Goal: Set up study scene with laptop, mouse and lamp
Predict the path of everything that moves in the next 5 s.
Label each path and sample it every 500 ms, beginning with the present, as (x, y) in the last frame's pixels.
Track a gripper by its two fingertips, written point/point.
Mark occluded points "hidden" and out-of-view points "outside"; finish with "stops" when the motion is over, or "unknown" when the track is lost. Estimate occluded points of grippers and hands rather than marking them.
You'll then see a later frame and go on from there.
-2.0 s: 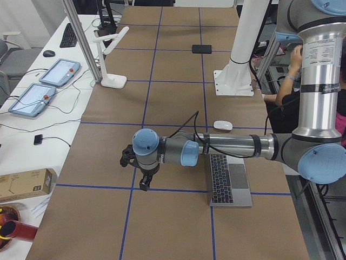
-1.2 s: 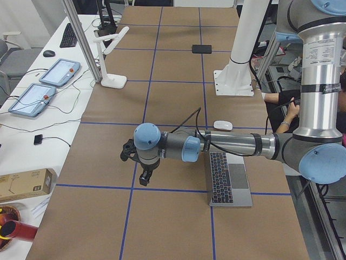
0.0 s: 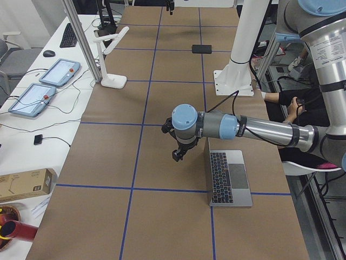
robot's left gripper: (181, 158)/(194, 145) (191, 156)/(204, 143) (195, 156)/(209, 144) (197, 157)/(213, 147) (196, 160)/(213, 153) (199, 162)/(216, 157) (199, 157)/(214, 154) (201, 157)/(213, 155) (205, 157)/(211, 157) (207, 157)/(209, 157) (207, 157)/(208, 156)

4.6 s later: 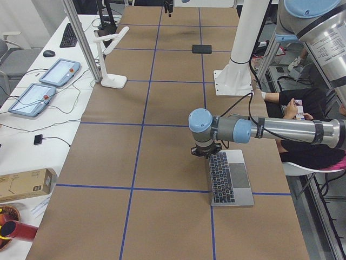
grey laptop: (229, 177) (229, 176) (224, 173) (210, 165) (191, 150) (171, 133) (164, 120) (160, 108) (156, 96) (154, 95) (151, 95)
robot's left gripper: (207, 157)/(209, 157) (206, 157)/(207, 157) (203, 156)/(204, 156) (191, 148)/(192, 148) (170, 128)/(171, 128) (154, 108)/(155, 108) (151, 84)/(152, 85) (144, 73)/(145, 73) (143, 67)/(144, 67) stops
robot's right gripper: (171, 17)/(167, 13) (171, 17)/(167, 13) (171, 16)/(167, 13) (173, 15)/(169, 11) (179, 19)/(175, 15) (182, 20)/(179, 17) (184, 20)/(181, 17) stops

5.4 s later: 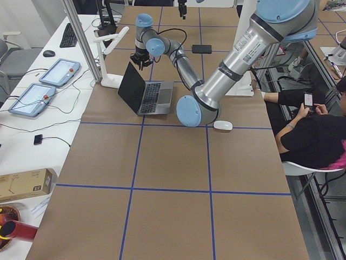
robot's left gripper: (141, 70)/(142, 70) (139, 70)/(145, 72) (141, 77)/(151, 78) (154, 91)/(167, 86) (175, 97)/(180, 87) (184, 99)/(189, 89) (186, 100)/(191, 90) stops
robot's right gripper: (185, 19)/(182, 17) (185, 19)/(182, 17) (187, 25)/(185, 22) (190, 29)/(188, 26) (195, 36)/(194, 33) (197, 40)/(196, 38) (199, 42)/(198, 40) (200, 43)/(200, 41) (199, 43)/(199, 41) (201, 44)/(200, 41) (202, 45)/(201, 43)

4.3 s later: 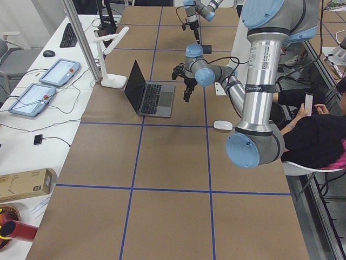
black mouse pad: (202, 49) (202, 49) (202, 49) (202, 49) (202, 49) (201, 49) (199, 48) (197, 47) (192, 45) (184, 42) (175, 39)
robot's left gripper: (187, 102)/(192, 91) (187, 102)/(192, 91) (187, 102)/(192, 92) (187, 103)/(192, 93) (187, 104)/(192, 93) (187, 104)/(192, 93) (187, 104)/(192, 93) (187, 104)/(192, 93) (190, 107)/(195, 96) (194, 115)/(199, 103) (197, 115)/(199, 103)
robot's right gripper: (200, 44)/(200, 41) (201, 45)/(201, 42) (202, 45)/(202, 43) (202, 46)/(202, 44) (202, 46)/(202, 44) (202, 46)/(202, 45) (202, 45)/(202, 45) (200, 43)/(200, 43) (194, 38)/(194, 38) (186, 36)/(186, 36) (176, 33)/(176, 33)

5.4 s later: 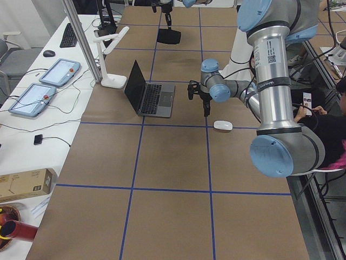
black mouse pad: (169, 36) (163, 40) (158, 43) (159, 43) (160, 42) (161, 46) (162, 54) (163, 62) (163, 66) stops
robot's left gripper: (205, 116)/(204, 104) (214, 119)/(213, 108) (213, 134)/(213, 122) (213, 137)/(214, 125) (220, 132)/(221, 120) (223, 130)/(225, 119) (223, 130)/(225, 119) (223, 130)/(224, 119) stops
robot's right gripper: (171, 31)/(171, 30) (166, 31)/(166, 31) (159, 37)/(159, 36) (160, 36)/(159, 35) (161, 36)/(161, 35) (163, 37)/(162, 36) (164, 38)/(162, 34) (164, 38)/(161, 32) stops

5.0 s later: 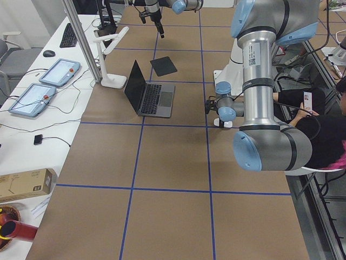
white mouse: (223, 123) (222, 122) (221, 119) (214, 112) (204, 101) (191, 86) (180, 75) (169, 67) (165, 66) (164, 67) (164, 69)
robot's left gripper: (222, 127)/(223, 119) (222, 126)/(223, 119) (220, 124)/(221, 117) (215, 120)/(216, 112) (203, 100)/(203, 93) (190, 87)/(191, 81) (177, 78)/(178, 72) (168, 71)/(169, 65) (165, 69)/(165, 63) stops
robot's right gripper: (164, 38)/(160, 32) (164, 38)/(161, 32) (165, 39)/(161, 32) (166, 37)/(163, 31) (165, 32)/(160, 26) (162, 29)/(157, 23) (158, 26)/(153, 19) (155, 24)/(151, 18) stops

